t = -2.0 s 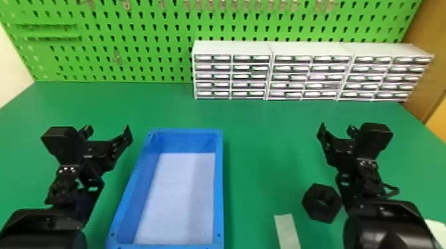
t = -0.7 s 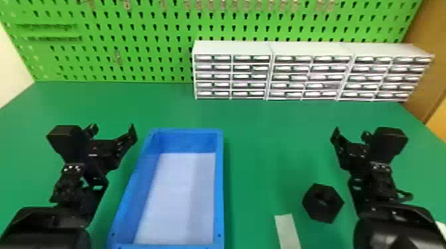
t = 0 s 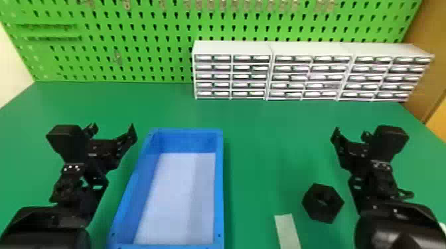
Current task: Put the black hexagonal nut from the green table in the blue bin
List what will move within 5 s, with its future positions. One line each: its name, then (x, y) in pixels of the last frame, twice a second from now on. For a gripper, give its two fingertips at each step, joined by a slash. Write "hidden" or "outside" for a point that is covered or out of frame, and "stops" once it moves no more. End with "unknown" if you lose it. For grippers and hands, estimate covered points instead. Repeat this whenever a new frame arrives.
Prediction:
robot's right gripper: (339, 128)/(363, 132) (347, 119)/(371, 120) (358, 119)/(383, 118) (357, 144)/(379, 141) (349, 167)/(369, 161) (341, 177)/(359, 169) (335, 188)/(353, 180) (329, 191)/(346, 183) (324, 197)/(341, 189) (324, 201)/(340, 193) (328, 199)/(332, 197)

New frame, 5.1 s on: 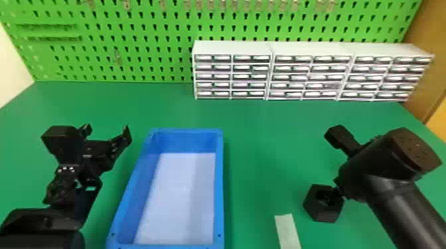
black hexagonal nut: (323, 203) (323, 202) (334, 183) (342, 140) (345, 100) (323, 71) (292, 65) (257, 83) (220, 111) (194, 137) (174, 162)
robot's right gripper: (328, 199)/(332, 197) (327, 197)/(332, 195) (338, 178)/(343, 175) (351, 137)/(356, 134) (352, 93)/(357, 91) (328, 66)/(333, 65) (297, 62)/(303, 62) (264, 76)/(269, 75) (228, 107)/(233, 106) (197, 132)/(202, 130) (179, 154)/(184, 151)

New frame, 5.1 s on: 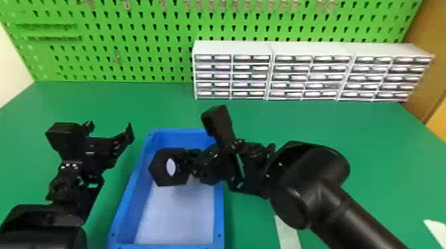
black hexagonal nut: (170, 167) (167, 181) (170, 182) (168, 186) stops
robot's left gripper: (94, 121)/(130, 123) (93, 121)/(129, 123) (93, 121)/(129, 123) (93, 121)/(129, 123) (93, 122)/(129, 123) (95, 119)/(130, 121) (100, 117)/(136, 119) (106, 115)/(141, 118) (109, 116)/(144, 118) (113, 118)/(148, 121) (112, 118)/(146, 120)
robot's right gripper: (176, 159)/(181, 155) (173, 173)/(177, 168) (174, 173)/(184, 164) (175, 176)/(199, 155) (186, 144)/(212, 127) (222, 101)/(250, 92) (258, 103)/(288, 99) (272, 117)/(305, 115) (283, 127)/(317, 128) (284, 134)/(317, 137) (290, 134)/(324, 136)

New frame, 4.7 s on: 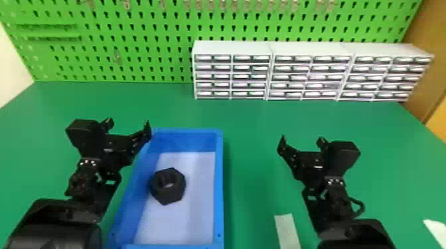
robot's left gripper: (114, 118)/(149, 121) (106, 117)/(142, 119) (104, 115)/(139, 117) (106, 114)/(142, 117) (107, 114)/(142, 117) (107, 114)/(143, 118) stops
robot's right gripper: (285, 135)/(318, 137) (295, 134)/(330, 137) (294, 136)/(328, 139) (292, 138)/(326, 140) (292, 138)/(326, 141) (292, 139)/(326, 142) (293, 140)/(326, 143) stops

